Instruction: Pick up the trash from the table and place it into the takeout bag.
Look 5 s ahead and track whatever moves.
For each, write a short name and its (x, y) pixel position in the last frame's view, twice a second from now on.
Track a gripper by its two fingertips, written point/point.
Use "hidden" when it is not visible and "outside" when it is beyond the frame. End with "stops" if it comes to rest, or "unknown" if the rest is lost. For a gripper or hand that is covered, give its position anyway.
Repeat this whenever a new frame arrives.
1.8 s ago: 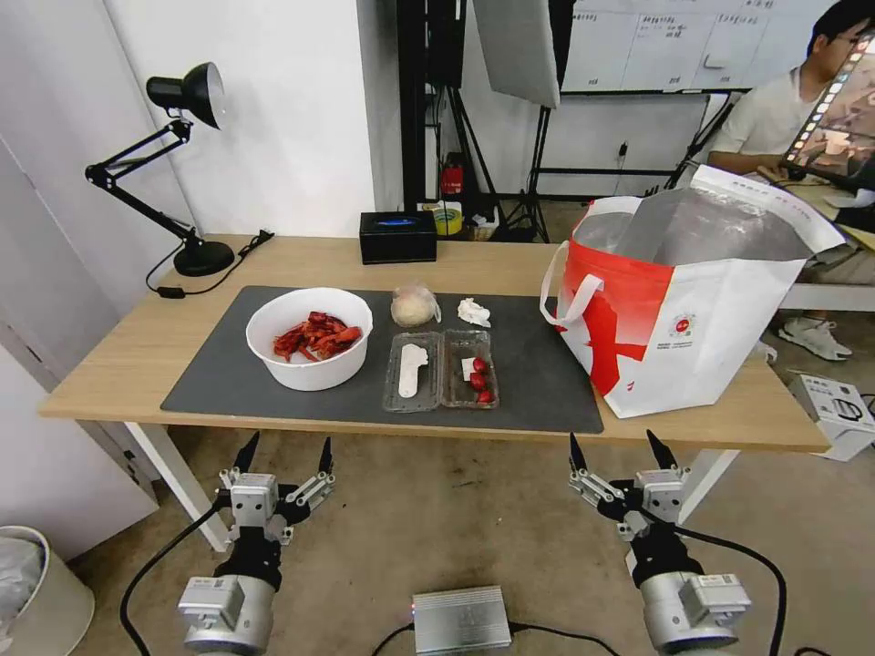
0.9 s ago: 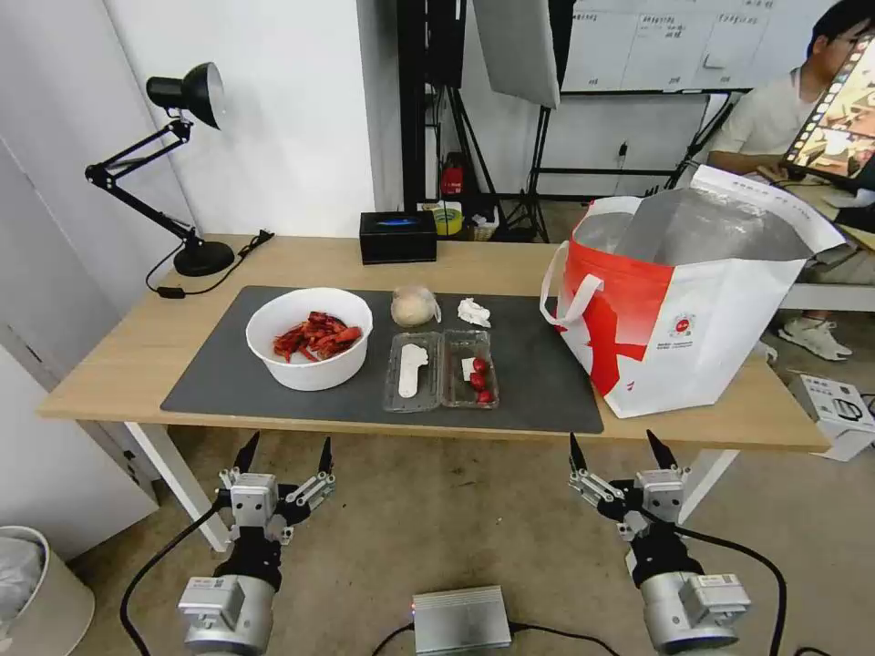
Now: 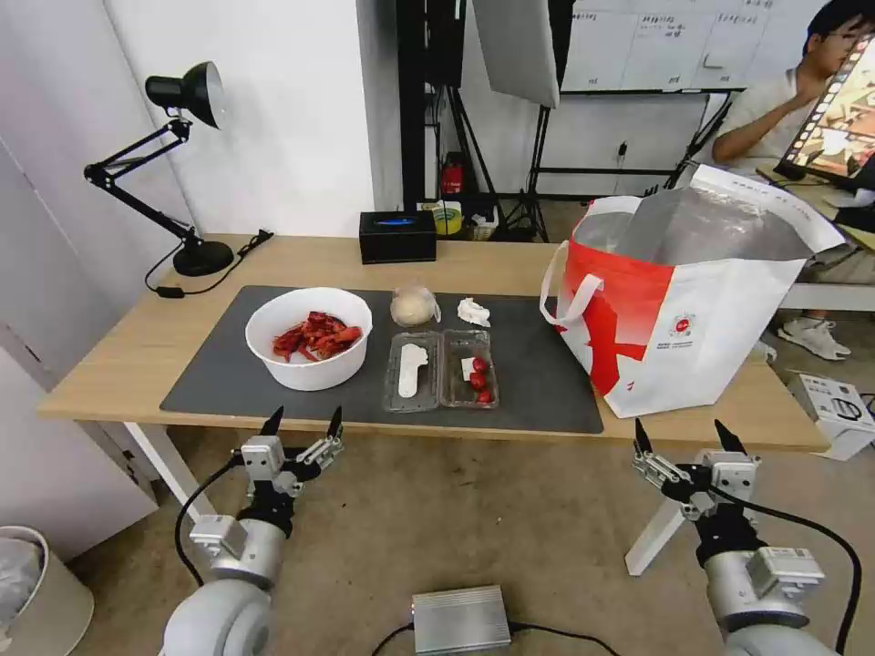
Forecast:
robot's left gripper: (280, 412)/(341, 411) (300, 403)/(357, 405) (346, 411)/(393, 399) (386, 412)/(427, 388) (406, 417)/(447, 388) (408, 420)/(447, 389) (408, 415)/(447, 385) (406, 418)/(444, 388) (401, 413)/(440, 384) (406, 403)/(443, 375) (412, 388)/(451, 365)
robot's right gripper: (718, 426)/(639, 424) (707, 424)/(629, 423) (690, 425)/(615, 427) (702, 428)/(625, 429) (709, 432)/(632, 431) (709, 434)/(632, 433) (707, 439)/(632, 437) (711, 441)/(635, 438) (709, 444)/(634, 440) (704, 448)/(633, 444) (702, 449)/(633, 445)

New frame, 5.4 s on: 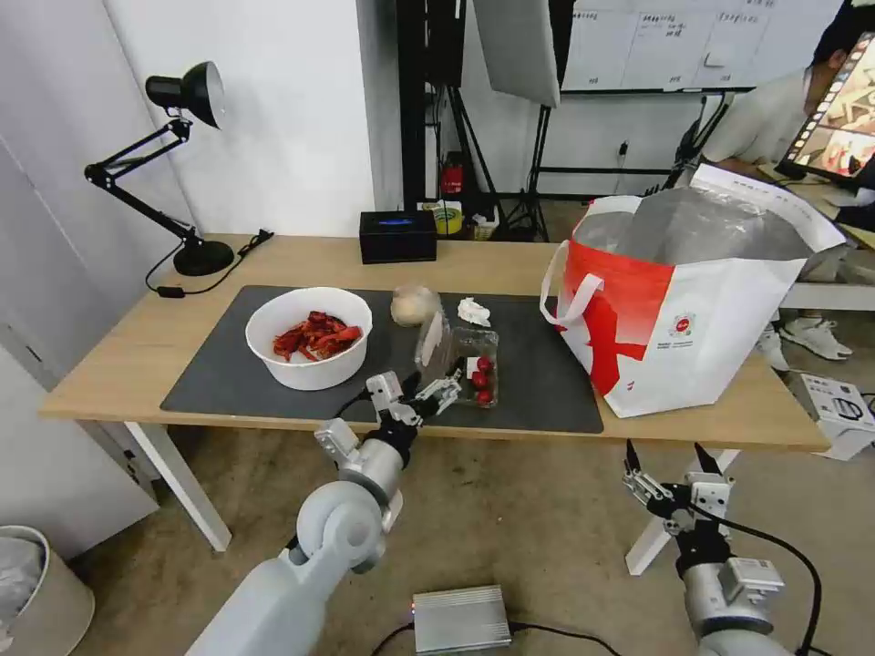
robot's left gripper: (420, 373)/(462, 359) (442, 370)/(489, 372) (455, 357)/(493, 365) (454, 358)/(466, 362) (466, 370)/(467, 370) stops
robot's right gripper: (698, 449)/(630, 445) (695, 450)/(627, 445) (690, 444)/(624, 439) (654, 413)/(596, 404) (632, 391)/(582, 374) (590, 378)/(553, 352) (555, 361)/(525, 331) (521, 361)/(493, 330) (503, 371)/(477, 336) (499, 372)/(473, 337) (487, 369)/(471, 350)

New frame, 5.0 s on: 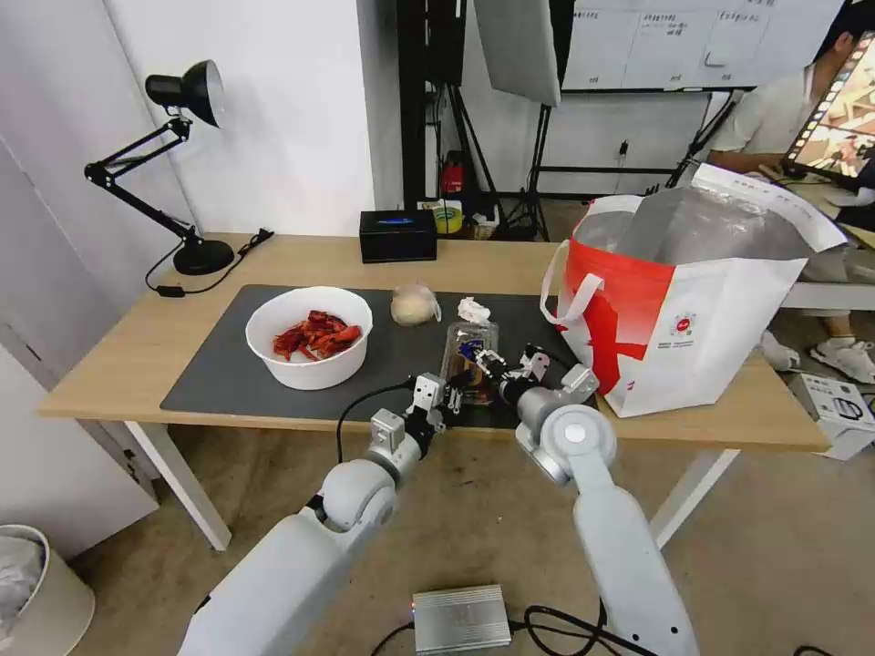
clear plastic clamshell box: (469, 364) (466, 365) (466, 365) (473, 357) (506, 317) (554, 261) (670, 190) (755, 176) (814, 185) (812, 199) (782, 203)
robot's left gripper: (469, 372)/(469, 372) (465, 373)/(465, 373) (432, 351)/(455, 357) (373, 365)/(422, 374) (354, 382)/(406, 392) (353, 396)/(405, 405) (349, 394)/(400, 403) (320, 391)/(373, 398) (291, 389)/(346, 393) (276, 388)/(333, 392) (269, 385)/(327, 388)
robot's right gripper: (487, 369)/(471, 350) (480, 365)/(479, 363) (480, 364)/(480, 364) (488, 351)/(487, 351) (512, 315)/(512, 315) (578, 247)/(578, 246) (699, 174)/(699, 173) (785, 166)/(785, 164) (837, 178)/(837, 176) (844, 193)/(844, 192) (795, 196)/(795, 195)

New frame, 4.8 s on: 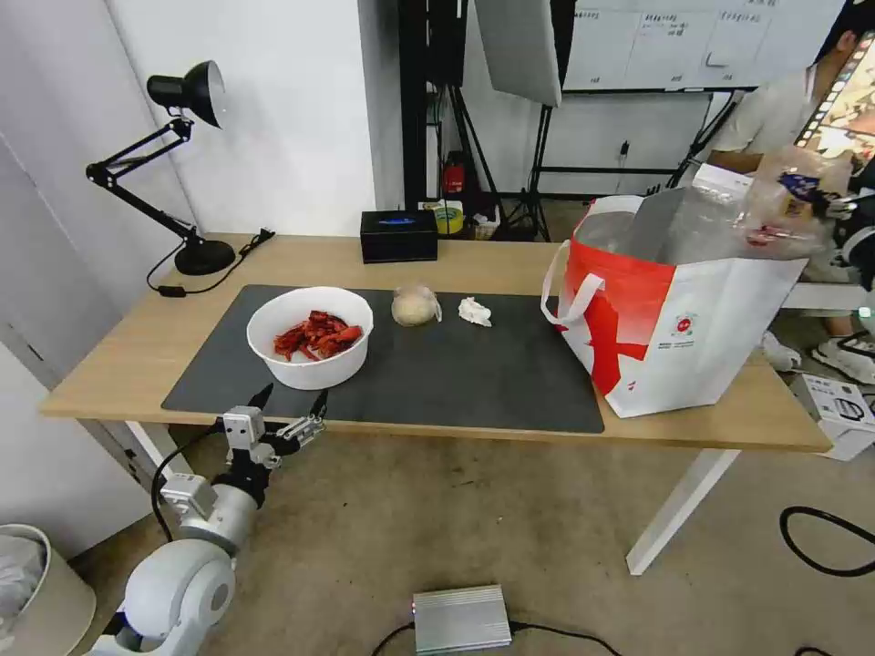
clear plastic clamshell box: (793, 205) (766, 201) hidden hidden hidden hidden hidden hidden hidden hidden hidden
robot's left gripper: (270, 387)/(327, 390) (271, 386)/(328, 389) (273, 386)/(330, 389) (276, 388)/(332, 390) (275, 387)/(331, 389) (273, 386)/(329, 387) (271, 387)/(328, 387) (265, 388)/(322, 389) (252, 393)/(311, 391) stops
robot's right gripper: (812, 196)/(812, 195) (788, 190)/(788, 189) (776, 213)/(779, 183) (771, 212)/(773, 179) (773, 175)/(764, 149) (732, 232)/(690, 216) (720, 277)/(660, 271) (715, 317)/(651, 311) (684, 357)/(620, 353) (646, 391)/(582, 391) (627, 400)/(563, 401)

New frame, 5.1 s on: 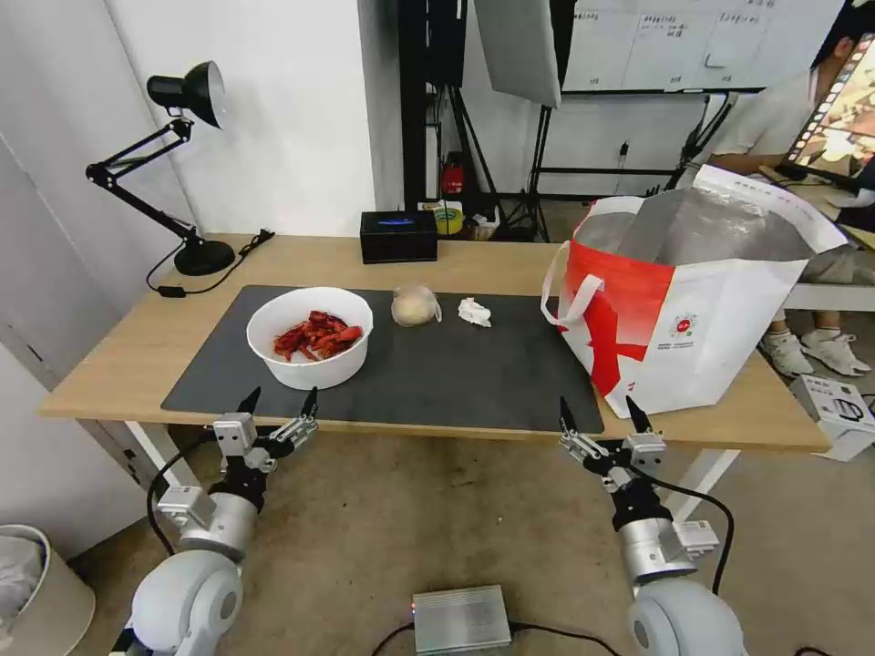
robot's left gripper: (257, 391)/(316, 389) (258, 393)/(316, 391) (257, 393)/(316, 391) (261, 393)/(321, 392) (258, 394)/(317, 392) (256, 395)/(315, 391) (258, 397)/(316, 393) (258, 397)/(316, 394) (260, 400)/(318, 396) (263, 402)/(320, 399) (270, 404)/(326, 402)
robot's right gripper: (626, 401)/(562, 402) (625, 401)/(562, 402) (616, 402)/(554, 403) (575, 384)/(516, 389) (536, 348)/(482, 355) (512, 311)/(461, 315) (507, 289)/(457, 294) (501, 267)/(453, 273) (493, 280)/(446, 284) (497, 295)/(452, 299) (498, 302)/(453, 305)

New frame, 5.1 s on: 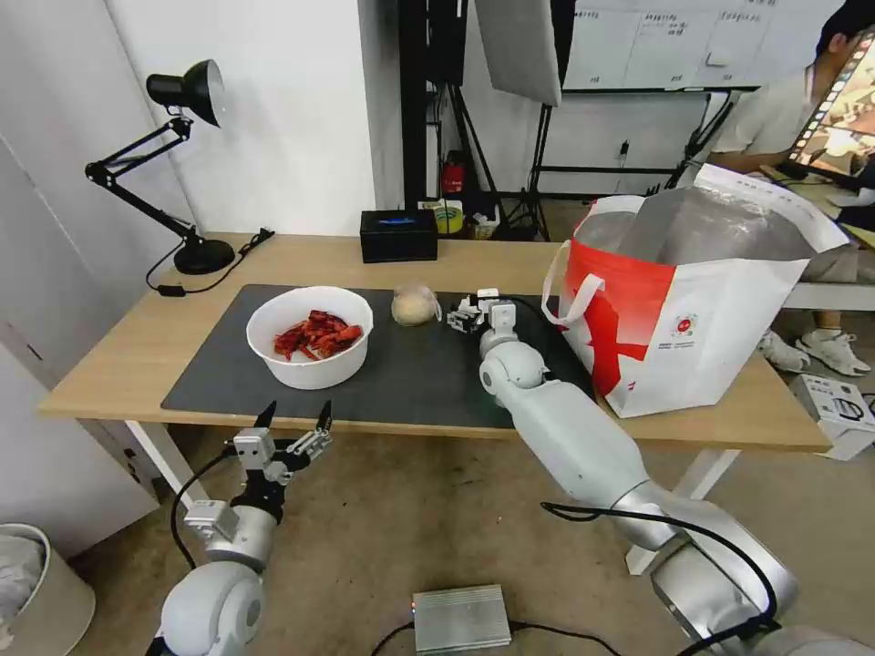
crumpled white tissue: (473, 313) (472, 310) (471, 304) (465, 283) (459, 239) (480, 189) (626, 154) (751, 128) (769, 147) (717, 183) (701, 216)
robot's left gripper: (273, 405)/(330, 403) (274, 408)/(331, 406) (276, 411)/(333, 408) (267, 408)/(324, 404) (259, 404)/(317, 400) (262, 404)/(320, 402) (270, 406)/(328, 405) (282, 408)/(339, 408) (292, 410)/(348, 410) (286, 401)/(344, 402) (280, 400)/(339, 400)
robot's right gripper: (498, 303)/(454, 306) (483, 309)/(462, 310) (473, 315)/(472, 315) (467, 291)/(467, 292) (454, 251)/(454, 251) (489, 199)/(489, 199) (579, 163)/(579, 163) (762, 135)/(761, 135) (772, 161)/(772, 161) (714, 195)/(714, 195) (702, 223)/(694, 222)

